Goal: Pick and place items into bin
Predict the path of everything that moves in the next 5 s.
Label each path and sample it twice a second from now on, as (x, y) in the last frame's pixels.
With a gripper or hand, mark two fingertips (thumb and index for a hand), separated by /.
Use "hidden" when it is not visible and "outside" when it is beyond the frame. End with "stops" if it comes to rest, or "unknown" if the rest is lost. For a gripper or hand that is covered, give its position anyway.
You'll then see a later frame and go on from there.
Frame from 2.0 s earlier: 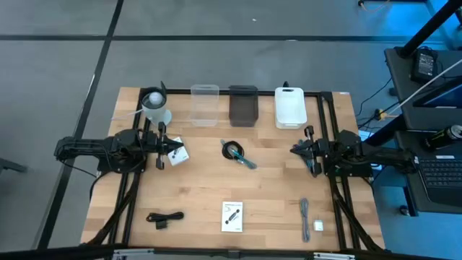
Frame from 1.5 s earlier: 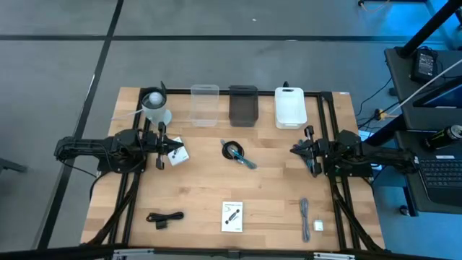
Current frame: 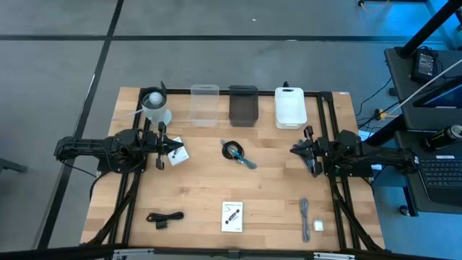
robot's right gripper: (291, 152)/(290, 151) (290, 144)/(290, 144) (290, 144)/(290, 144) (292, 134)/(292, 134) (254, 135)/(254, 135) (236, 140)/(236, 140) (243, 155)/(245, 151) (244, 166)/(248, 157) (247, 169)/(250, 162) (250, 166)/(250, 165) (251, 160)/(251, 160)

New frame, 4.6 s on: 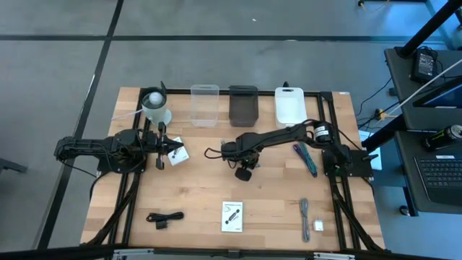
teal pen: (245, 159) hidden hidden (236, 122) (233, 100) (238, 77) (240, 90) (240, 102) (240, 109) (240, 112) (240, 113)
robot's right gripper: (251, 165)/(252, 164) (250, 158)/(251, 157) (247, 144)/(247, 144) (242, 137)/(242, 137) (228, 103)/(229, 103) (235, 92)/(235, 92) (239, 103)/(239, 103) (243, 108)/(243, 108) (243, 110)/(244, 110) (243, 111)/(246, 110) (239, 101)/(241, 100)

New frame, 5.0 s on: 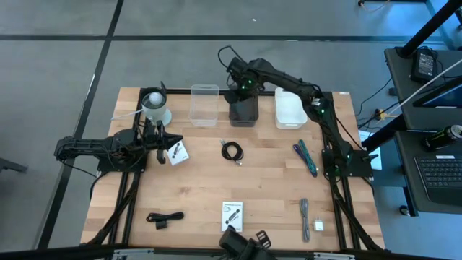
small white booklet: (177, 152) (177, 152) (177, 152) (177, 152) (177, 152) (177, 152) (177, 152) (180, 154) (183, 158) stops
robot's left gripper: (183, 138)/(183, 138) (183, 138)/(183, 138) (181, 138)/(181, 138) (183, 142)/(183, 142) (193, 140)/(193, 140) (189, 143)/(189, 143) (178, 151)/(178, 151) (183, 154)/(183, 154) (186, 162)/(187, 162) (183, 152)/(183, 152) (170, 154)/(172, 155)
robot's right gripper: (239, 101)/(241, 100) (239, 99)/(241, 98) (239, 115)/(239, 115) (244, 156)/(244, 156) (252, 163)/(252, 163) (257, 149)/(257, 149) (247, 153)/(247, 153) (244, 154)/(244, 154) (244, 153)/(244, 153) (227, 145)/(227, 145) (205, 157)/(206, 155)

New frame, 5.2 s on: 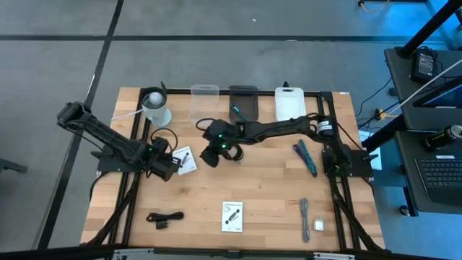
robot's left gripper: (166, 157)/(170, 158) (170, 159)/(174, 160) (171, 158)/(174, 162) (174, 160)/(177, 164) (174, 161)/(175, 165) (174, 160)/(176, 164) (177, 157)/(179, 161) (178, 160)/(181, 164) stops

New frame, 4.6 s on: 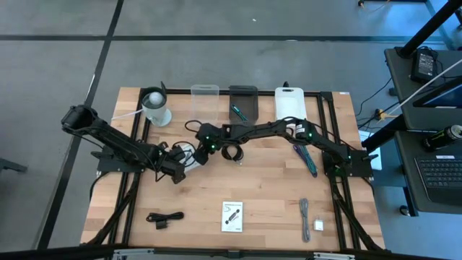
small white booklet: (188, 157) (187, 157) (186, 157) (185, 157) (186, 152) (190, 139) (197, 105) (201, 100) (202, 104) (203, 109) (204, 111)
robot's left gripper: (179, 161)/(181, 165) (178, 162)/(180, 166) (179, 161)/(181, 165) (180, 160)/(182, 164) (177, 151)/(179, 155) (173, 149)/(175, 153) (173, 148)/(174, 153) stops
robot's right gripper: (193, 157)/(198, 152) (193, 160)/(197, 155) (190, 161)/(194, 157) (191, 158)/(192, 157) (192, 154)/(193, 153) (195, 140)/(196, 139) (203, 107)/(205, 107) (205, 101)/(207, 101) (205, 103)/(207, 103) (203, 103)/(208, 104) (202, 95)/(207, 95)

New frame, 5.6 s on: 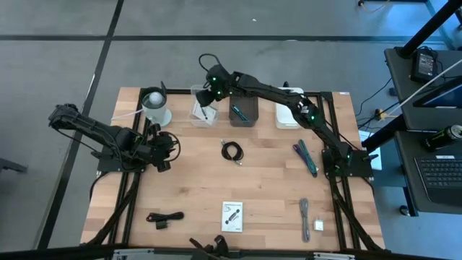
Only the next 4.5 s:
hand on the left: outside outside outside outside outside (175, 258)/(169, 246) (179, 256)/(181, 235) (183, 255)/(189, 236) (182, 256)/(187, 236) (180, 256)/(184, 238)
robot's left gripper: (174, 144)/(175, 149) (175, 142)/(176, 146) (186, 124)/(188, 128) (198, 117)/(200, 121) (203, 105)/(204, 109) (206, 93)/(205, 98) (208, 92)/(206, 102) (210, 100)/(206, 108) (209, 104)/(205, 112) (205, 106)/(203, 111)
robot's right gripper: (202, 98)/(206, 97) (200, 98)/(203, 96) (225, 111)/(228, 108) (236, 110)/(236, 109) (255, 131)/(255, 131) (262, 140)/(262, 140) stops

